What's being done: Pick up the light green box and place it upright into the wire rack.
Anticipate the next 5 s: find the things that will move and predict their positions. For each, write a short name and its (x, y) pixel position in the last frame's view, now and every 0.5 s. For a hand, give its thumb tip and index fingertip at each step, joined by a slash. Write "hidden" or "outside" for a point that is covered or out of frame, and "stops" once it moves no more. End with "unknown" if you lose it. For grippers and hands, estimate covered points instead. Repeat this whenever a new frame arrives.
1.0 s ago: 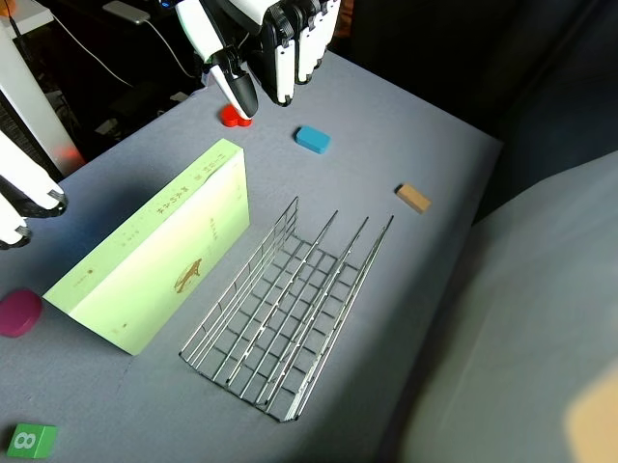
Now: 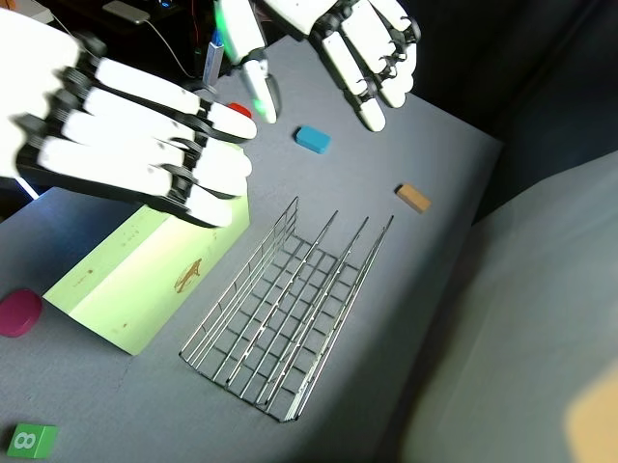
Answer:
light green box: (157, 245) (157, 245) (157, 245) (157, 245) (161, 250) (135, 242) (140, 230) (182, 232) (223, 233) (247, 243) (254, 257)
left white robot hand: (121, 154)/(253, 130) (136, 174)/(263, 163) (153, 191)/(276, 196) (157, 200)/(264, 221) (164, 205)/(222, 212) (143, 190)/(213, 204) (144, 168)/(229, 182) (191, 166)/(276, 172) (237, 167)/(316, 170) (259, 182)/(326, 190) (262, 202)/(324, 215)
right white robot hand: (271, 120)/(377, 127) (292, 120)/(395, 126) (307, 123)/(408, 130) (328, 115)/(426, 119) (328, 115)/(427, 121) (329, 114)/(426, 120) (329, 113)/(425, 119) (330, 113)/(425, 119) (330, 112)/(424, 119) (329, 112)/(422, 121) (324, 116)/(418, 124)

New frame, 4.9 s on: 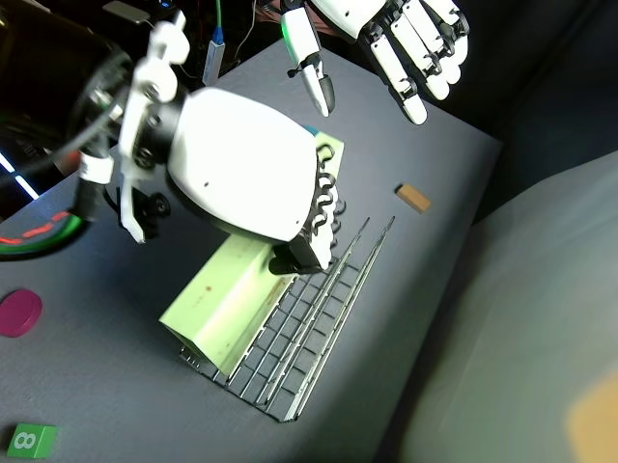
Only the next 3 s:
light green box: (254, 256) (256, 261) (258, 266) (260, 271) stops
left white robot hand: (263, 201)/(323, 214) (260, 208)/(327, 221) (258, 215)/(330, 228) (256, 222)/(333, 234) (230, 207)/(330, 224) (140, 207)/(265, 213) (63, 246)/(146, 282)
right white robot hand: (326, 115)/(420, 123) (316, 120)/(411, 130) (306, 126)/(401, 137) (296, 131)/(392, 144) (282, 129)/(380, 144) (253, 142)/(355, 164) (255, 137)/(353, 157)

